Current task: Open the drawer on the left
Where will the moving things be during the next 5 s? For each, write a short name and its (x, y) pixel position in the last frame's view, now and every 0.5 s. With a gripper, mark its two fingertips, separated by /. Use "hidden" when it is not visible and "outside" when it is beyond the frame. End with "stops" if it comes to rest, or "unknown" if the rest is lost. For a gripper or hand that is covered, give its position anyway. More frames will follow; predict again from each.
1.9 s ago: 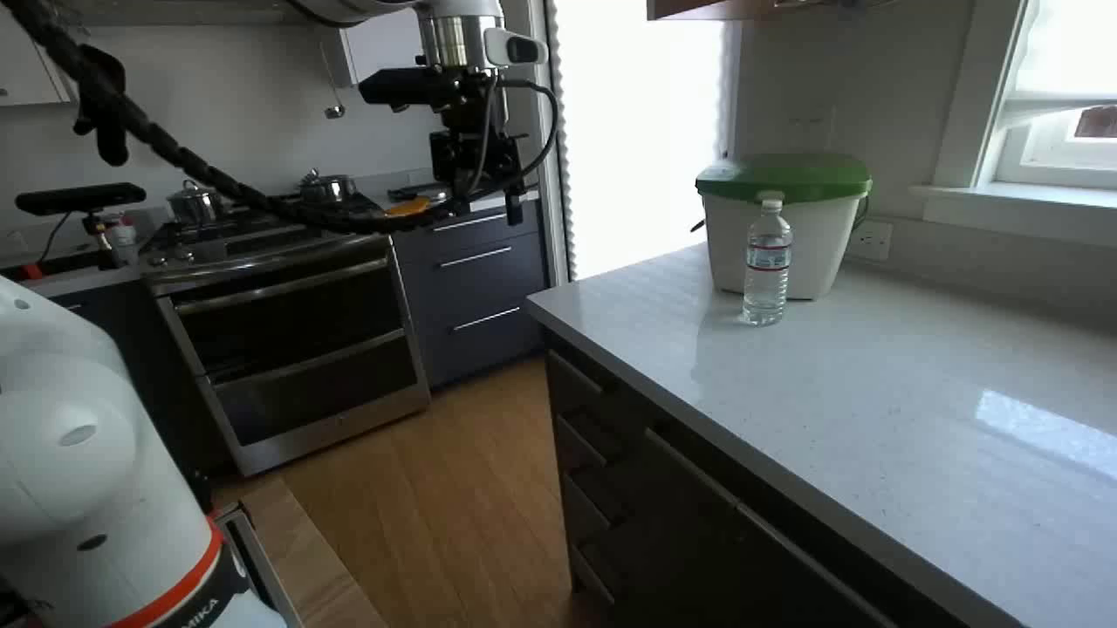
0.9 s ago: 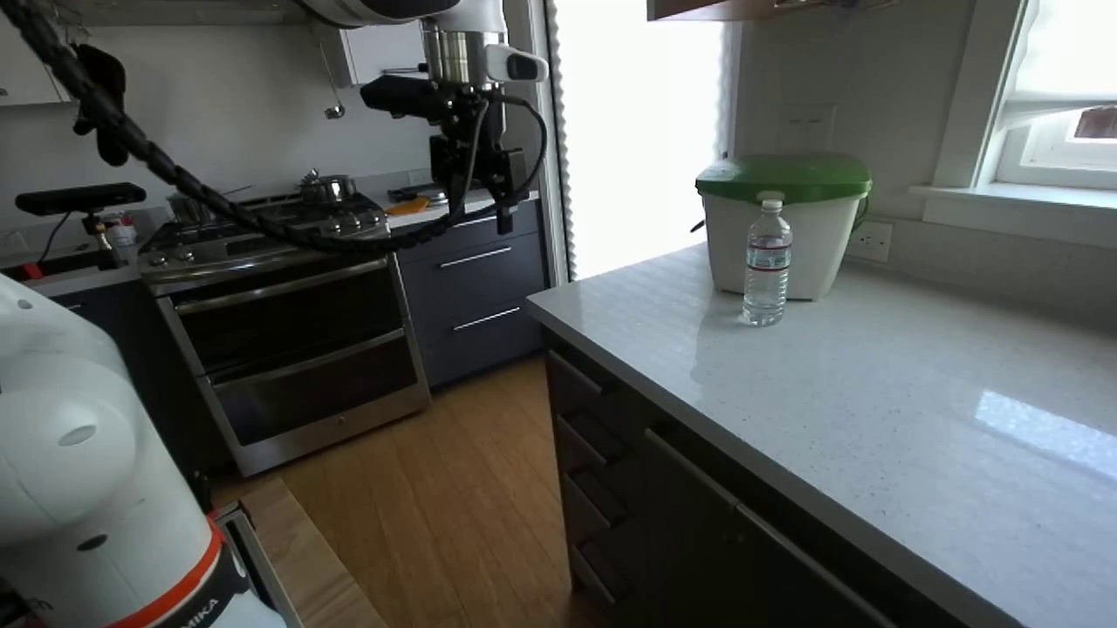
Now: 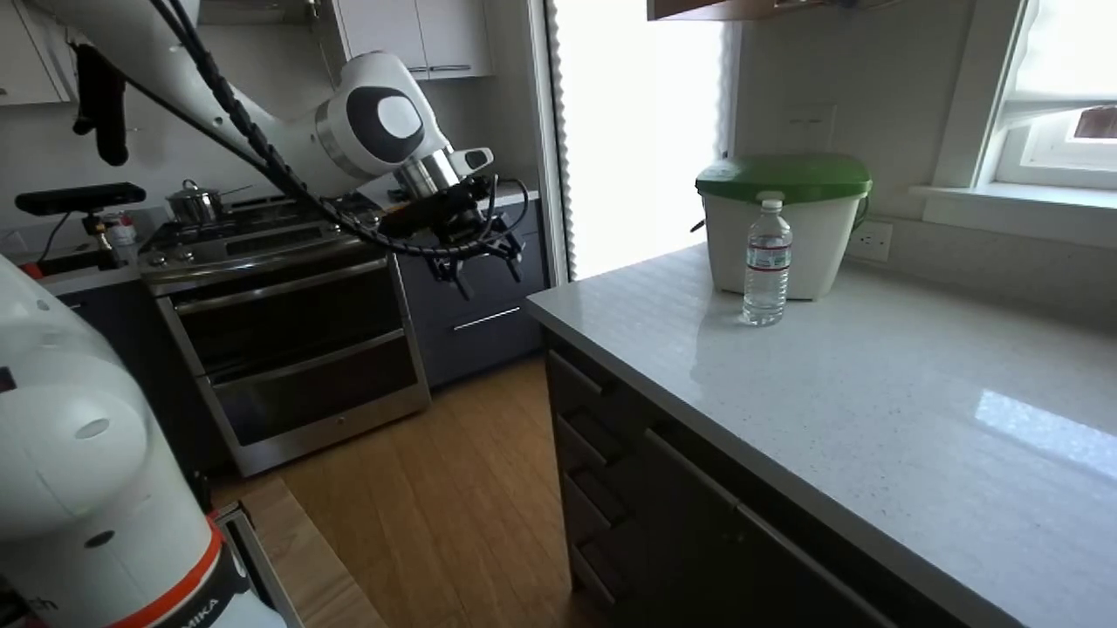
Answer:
gripper: (520, 279)/(474, 296) (534, 299)/(487, 322) (527, 300)/(482, 326) (525, 312)/(487, 349) (530, 318)/(494, 357) (531, 319)/(496, 357) (547, 329)/(514, 367) (556, 347)/(524, 384) stops

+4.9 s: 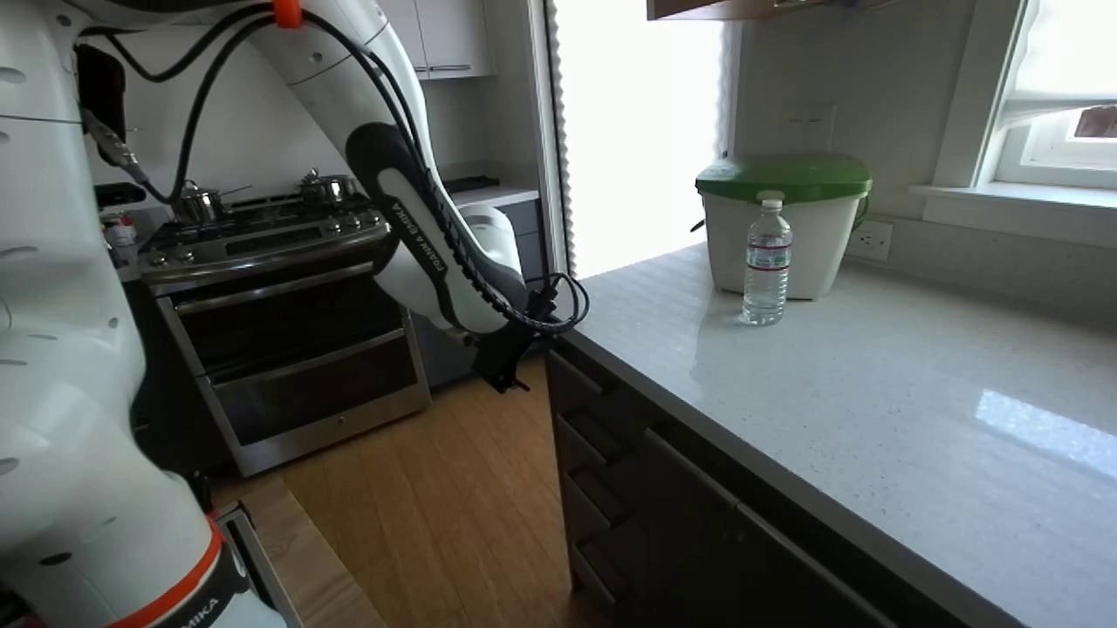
dark-fronted wooden drawer: (586, 387) (586, 387) (586, 387) (586, 387) (586, 387) (586, 387) (586, 388) (581, 393) (561, 407) (542, 421) (524, 431)
gripper: (557, 346)/(528, 385) (560, 354)/(532, 393) (562, 354)/(536, 394) (571, 355)/(544, 394) (578, 364)/(565, 383) (578, 365)/(572, 373) (570, 368)/(565, 376) (558, 373)/(552, 381) (503, 399)/(496, 406) (465, 412)/(440, 435) (407, 432)/(361, 473)

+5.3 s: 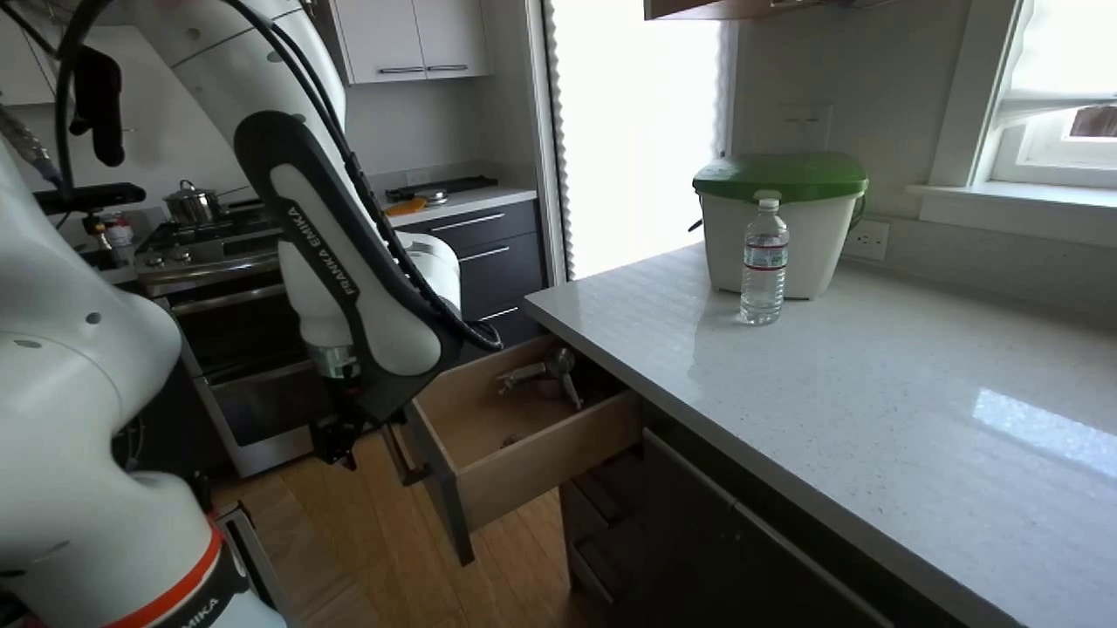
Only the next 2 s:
gripper: (397, 422)/(352, 465) (398, 411)/(344, 448) (413, 378)/(347, 397) (465, 342)/(401, 351) (495, 301)/(434, 309)

